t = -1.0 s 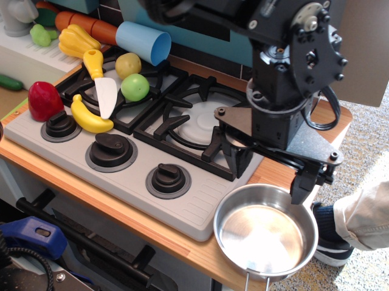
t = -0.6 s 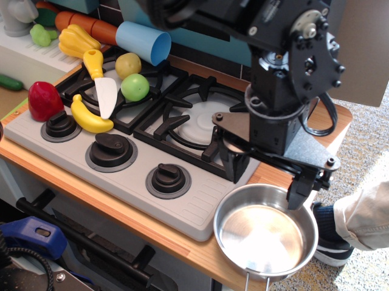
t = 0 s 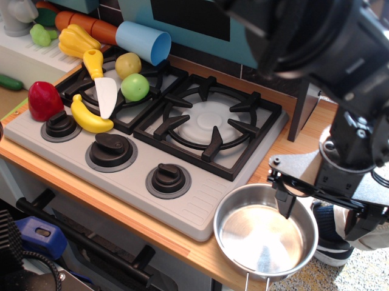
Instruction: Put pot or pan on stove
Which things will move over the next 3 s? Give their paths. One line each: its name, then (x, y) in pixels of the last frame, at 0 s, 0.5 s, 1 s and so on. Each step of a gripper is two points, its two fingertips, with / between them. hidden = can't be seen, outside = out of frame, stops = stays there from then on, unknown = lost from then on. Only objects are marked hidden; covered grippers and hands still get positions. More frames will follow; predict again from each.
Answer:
silver metal pot: (265, 234) (265, 234) (265, 234) (264, 234) (261, 232) (250, 182) (222, 131)
black robot gripper: (286, 218)/(349, 240) (288, 236)/(348, 259) (275, 250)/(331, 272) (288, 257)/(316, 268) (299, 255)/(311, 261) (288, 207)/(300, 214) (250, 155)/(258, 163)

